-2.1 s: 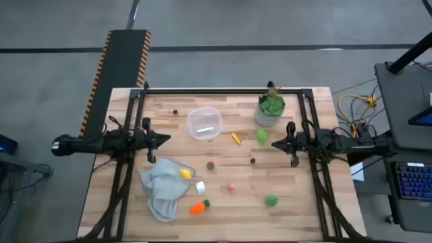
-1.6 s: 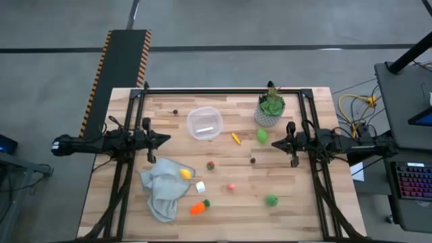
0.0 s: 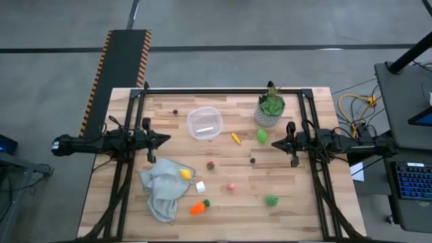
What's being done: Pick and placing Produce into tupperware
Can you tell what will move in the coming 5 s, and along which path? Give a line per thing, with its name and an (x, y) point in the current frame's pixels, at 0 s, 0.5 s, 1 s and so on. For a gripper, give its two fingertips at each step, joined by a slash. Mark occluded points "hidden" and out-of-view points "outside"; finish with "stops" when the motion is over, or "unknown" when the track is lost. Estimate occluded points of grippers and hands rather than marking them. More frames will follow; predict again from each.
robot's right gripper: (271, 144)/(271, 144) (271, 144)/(271, 144) (271, 144)/(271, 144) (271, 144)/(271, 144) (272, 143)/(272, 143) (273, 144)/(272, 139) (269, 128)/(271, 118) (255, 126)/(263, 119) (254, 135)/(264, 127) (255, 135)/(267, 128) (255, 138)/(267, 132)

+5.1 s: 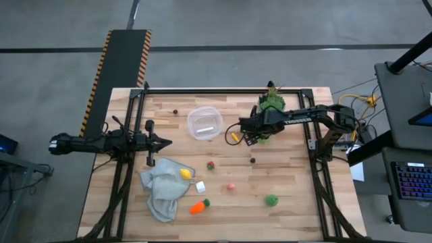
light green toy fruit: (262, 136) (262, 136) (262, 136) (262, 136) hidden hidden hidden (213, 113) (212, 116) stops
robot's right gripper: (255, 138)/(267, 132) (256, 138)/(267, 133) (258, 138)/(266, 134) (257, 137)/(264, 134) (243, 136)/(251, 132) (227, 128)/(234, 124) (216, 123)/(222, 118) (207, 116)/(212, 111) stops

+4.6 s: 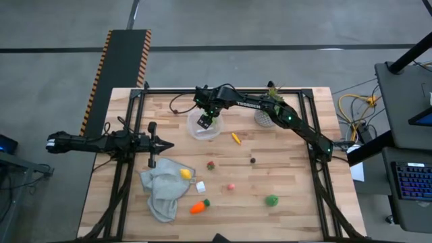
robot's right gripper: (206, 121)/(211, 113) (205, 117)/(210, 110) (215, 110)/(221, 101) (230, 120)/(235, 110) (235, 128)/(241, 120) (232, 138)/(238, 131) (233, 140)/(239, 134) (231, 142)/(237, 136) (232, 143)/(238, 137) (234, 142)/(238, 138) (236, 142)/(238, 140)

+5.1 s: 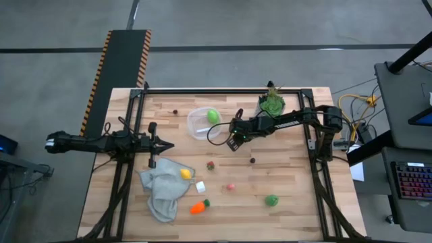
yellow toy banana: (236, 138) (234, 138) (229, 137) (222, 131) (218, 127) (215, 126) stops
robot's right gripper: (236, 142)/(238, 140) (237, 141)/(237, 141) (231, 142)/(232, 141) (220, 135)/(220, 135) (216, 121)/(216, 121) (212, 124)/(212, 124) (213, 124)/(213, 124) (213, 125)/(214, 124) (212, 124)/(214, 121) (225, 128)/(227, 125) (243, 154)/(243, 149)

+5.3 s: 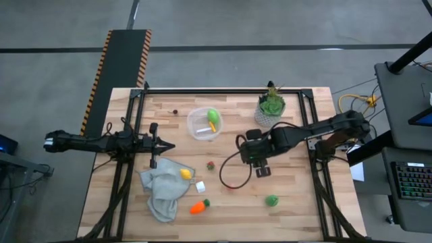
dark toy berry: hidden hidden hidden hidden hidden hidden hidden hidden (206, 136) (204, 132) (212, 127)
robot's right gripper: (251, 160)/(250, 153) (250, 165)/(248, 157) (248, 169)/(246, 161) (249, 169)/(247, 161) (250, 168)/(248, 161) (249, 164)/(249, 162) (242, 163)/(242, 163) (223, 145)/(223, 145) (205, 136)/(205, 136) (203, 127)/(203, 127) (210, 126)/(210, 126)

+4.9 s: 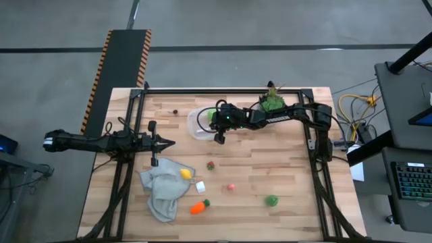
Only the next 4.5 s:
robot's left gripper: (175, 143)/(175, 143) (175, 143)/(175, 143) (175, 143)/(175, 143) (175, 143)/(175, 143) (175, 143)/(175, 143) (175, 142)/(175, 142) (174, 138)/(174, 138) (173, 134)/(173, 134) stops
robot's right gripper: (209, 126)/(209, 126) (212, 126)/(212, 126) (211, 127)/(212, 124) (227, 142)/(228, 137) (256, 166)/(255, 161) (269, 171)/(267, 166) (284, 196)/(276, 185) (282, 203)/(271, 188) (279, 201)/(270, 186) (279, 207)/(270, 192)

